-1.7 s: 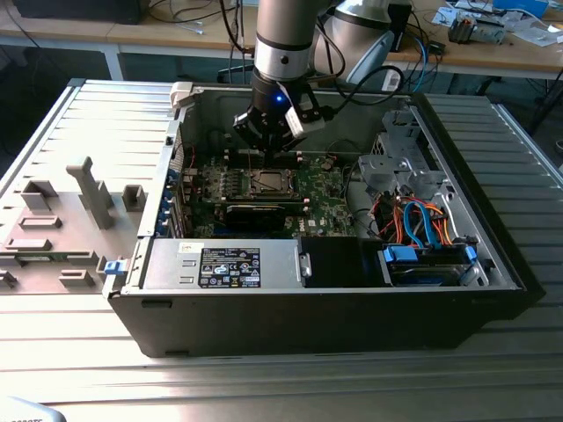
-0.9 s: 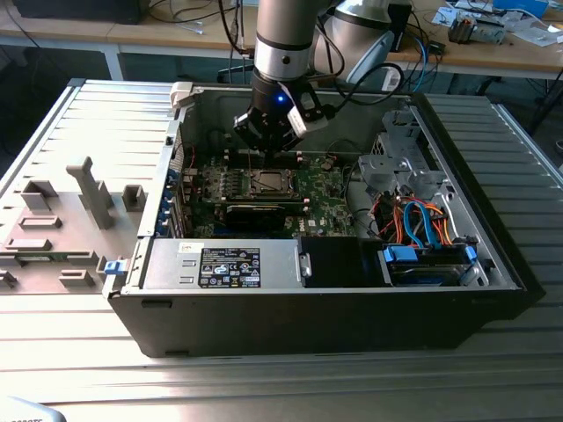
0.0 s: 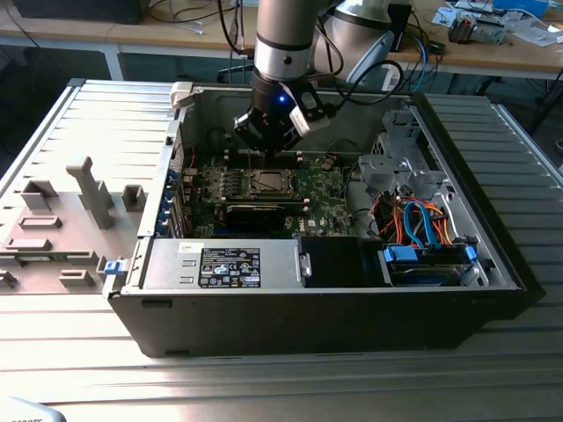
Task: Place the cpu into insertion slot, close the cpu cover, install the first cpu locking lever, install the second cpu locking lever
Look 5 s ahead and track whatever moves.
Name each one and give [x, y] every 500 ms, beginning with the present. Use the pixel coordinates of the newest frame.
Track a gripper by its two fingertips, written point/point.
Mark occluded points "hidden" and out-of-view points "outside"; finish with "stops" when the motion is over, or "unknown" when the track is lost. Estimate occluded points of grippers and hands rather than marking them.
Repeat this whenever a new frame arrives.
gripper: [269, 166]/[268, 166] [268, 163]/[268, 163] [271, 164]/[271, 164] [273, 164]/[272, 164] [270, 158]/[270, 158] [261, 158]/[261, 158] [253, 158]/[253, 158] [245, 158]/[244, 158] [240, 154]/[240, 154] [241, 149]/[240, 149] [241, 144]/[240, 144]

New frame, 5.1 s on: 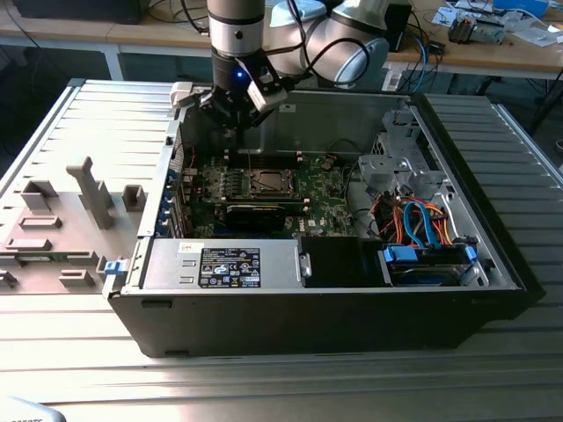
hooked metal CPU locking lever: [249, 160] [251, 159] [255, 160] [264, 161] [266, 161] [266, 161] [266, 161] [266, 162] [268, 163] stops
gripper: [241, 144]/[240, 144] [247, 144]/[246, 144] [252, 144]/[252, 144] [253, 144]/[253, 144] [254, 147]/[254, 147] [256, 151]/[256, 151] [257, 154]/[257, 154] [258, 161]/[257, 161] [259, 163]/[259, 163] [263, 165]/[262, 165] [266, 165]/[265, 165]

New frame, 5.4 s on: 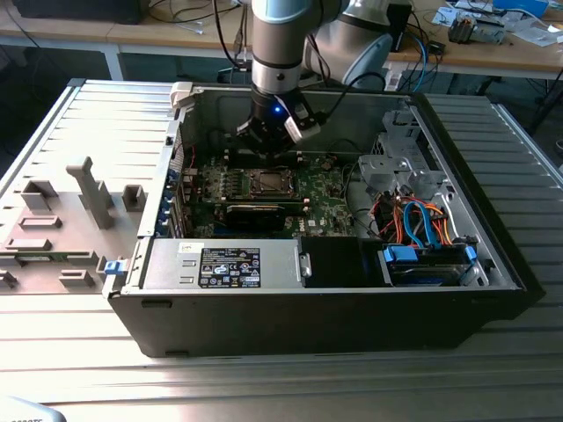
gripper: [269, 166]/[269, 166] [272, 167]/[272, 167] [275, 168]/[275, 168] [276, 168]/[276, 168] [277, 163]/[276, 163] [277, 163]/[276, 163] [277, 168]/[277, 168] [277, 172]/[277, 172] [278, 174]/[277, 174] [278, 173]/[277, 173] [278, 170]/[278, 170]

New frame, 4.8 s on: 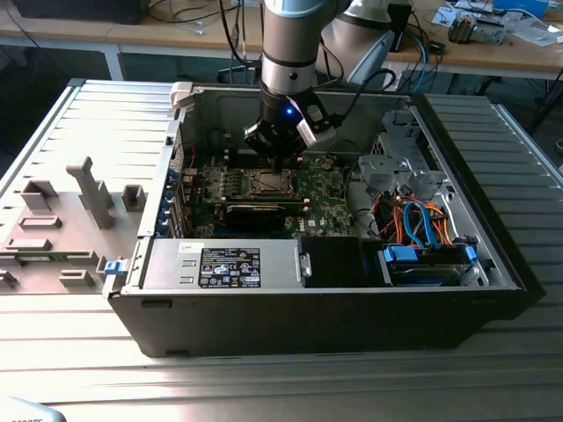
gripper: [278, 172]/[278, 172] [278, 167]/[278, 167] [278, 166]/[278, 166] [278, 165]/[278, 166] [279, 168]/[278, 168] [279, 174]/[279, 174] [279, 175]/[279, 175] [279, 176]/[279, 176] [279, 184]/[279, 184] [276, 186]/[275, 186] [271, 187]/[270, 187]

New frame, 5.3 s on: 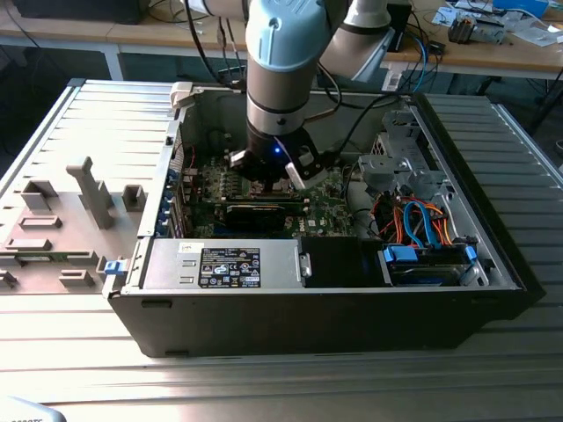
gripper: [269, 188]/[268, 188] [267, 191]/[266, 191] [262, 192]/[262, 192] [258, 195]/[257, 195] [255, 196]/[255, 196] [251, 197]/[251, 197] stops

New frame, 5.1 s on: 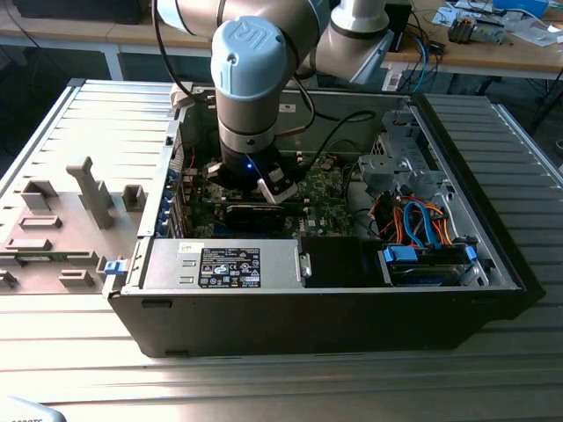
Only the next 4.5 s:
gripper: [248, 194]/[248, 194] [248, 195]/[248, 195] [255, 191]/[255, 191] [260, 187]/[260, 187] [264, 185]/[263, 185] [267, 183]/[266, 183] [267, 180]/[267, 180] [268, 176]/[267, 176] stops

